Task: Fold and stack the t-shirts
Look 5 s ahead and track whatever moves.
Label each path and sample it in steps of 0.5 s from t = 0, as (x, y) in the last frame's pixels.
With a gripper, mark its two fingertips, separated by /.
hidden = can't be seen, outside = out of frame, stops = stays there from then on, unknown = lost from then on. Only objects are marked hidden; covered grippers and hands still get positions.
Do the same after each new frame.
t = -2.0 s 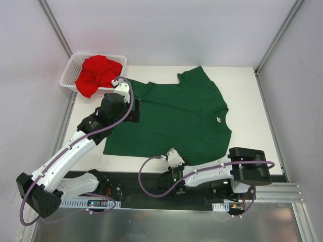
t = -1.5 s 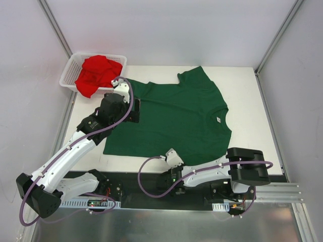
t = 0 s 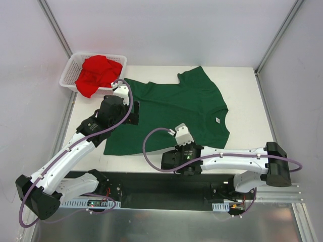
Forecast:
robot's right gripper: (194, 147)/(194, 147) (185, 144)/(185, 144) (174, 146)/(180, 142) (181, 152)/(188, 149) (184, 163)/(190, 160) (183, 160)/(189, 157) (189, 157)/(195, 154) (187, 154)/(193, 151) (184, 150)/(190, 147) (188, 149)/(188, 149) (193, 149)/(193, 149)

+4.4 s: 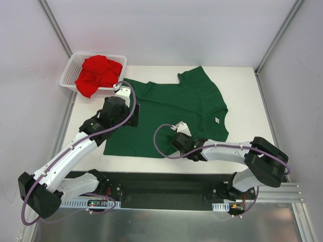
robot's left gripper: (117, 112)/(136, 116) (117, 112)/(136, 116) (117, 112)/(136, 117) (118, 113)/(137, 117) (119, 113)/(138, 118) (125, 113)/(143, 118) (122, 109)/(138, 109) (133, 108)/(147, 108) (133, 107)/(147, 106) (134, 103)/(148, 102) (134, 102)/(148, 101)
robot's right gripper: (187, 149)/(188, 149) (191, 149)/(191, 149) (198, 149)/(198, 149) (208, 159)/(208, 159) (203, 164)/(220, 160) (195, 153)/(214, 151) (190, 128)/(207, 130) (186, 118)/(201, 121) (187, 115)/(200, 119) (190, 109)/(204, 114) (190, 108)/(203, 112)

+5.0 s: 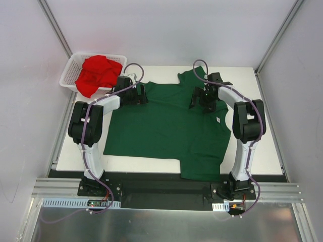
green t-shirt: (174, 124) (175, 122) (177, 120) (180, 119) (182, 118) (182, 118) (182, 118) (182, 118) (182, 117) stops
robot's left gripper: (134, 102)/(148, 101) (134, 101)/(148, 100) (134, 97)/(148, 96) (136, 95)/(149, 94) (137, 94)/(150, 93) (137, 91)/(150, 89) (135, 92)/(148, 90) (137, 97)/(151, 98) (139, 102)/(153, 103) (142, 97)/(156, 98) (141, 97)/(155, 98)
robot's right gripper: (190, 108)/(203, 112) (191, 107)/(204, 110) (191, 103)/(204, 104) (195, 100)/(208, 103) (198, 100)/(211, 102) (198, 100)/(211, 102) (198, 100)/(211, 103) (198, 101)/(211, 104) (198, 101)/(211, 104) (198, 101)/(211, 104) (198, 97)/(210, 100)

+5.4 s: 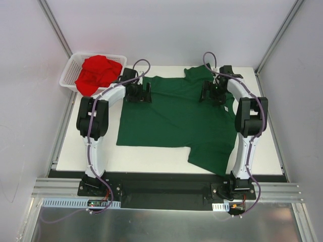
robot's left gripper: (138, 101)/(152, 101) (138, 88)/(152, 89) (142, 94)/(155, 94) (142, 93)/(155, 92) (139, 91)/(152, 89) (140, 89)/(153, 87) (139, 90)/(152, 89) (135, 82)/(149, 81) (135, 86)/(148, 85) stops
robot's right gripper: (200, 102)/(213, 105) (200, 96)/(214, 98) (197, 103)/(211, 106) (196, 107)/(210, 110) (194, 110)/(208, 112) (194, 114)/(207, 116) (194, 111)/(208, 113) (189, 88)/(202, 90) (186, 94)/(198, 96) (189, 94)/(201, 97) (191, 95)/(203, 97)

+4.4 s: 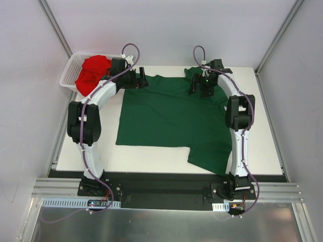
robot's right gripper: (189, 94)/(201, 96) (191, 95)/(203, 97) (192, 92)/(204, 94) (192, 91)/(204, 94) (189, 91)/(199, 94) (183, 82)/(189, 88) (184, 82)/(189, 90) (185, 84)/(190, 92) (189, 84)/(195, 92) stops

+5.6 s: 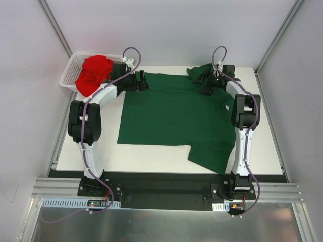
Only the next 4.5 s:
robot's left gripper: (136, 87)/(149, 87) (129, 86)/(143, 87) (129, 126)/(145, 129) (124, 131)/(140, 132) (125, 129)/(141, 131) (125, 129)/(141, 131) (125, 129)/(141, 130) (126, 128)/(142, 130) (124, 130)/(140, 131) (118, 138)/(135, 137)
robot's right gripper: (192, 82)/(198, 91) (191, 79)/(199, 85) (194, 129)/(210, 130) (208, 148)/(224, 151) (213, 156)/(231, 161) (212, 158)/(229, 165) (207, 160)/(224, 167) (202, 163)/(220, 168) (199, 160)/(217, 165) (195, 158)/(213, 161)

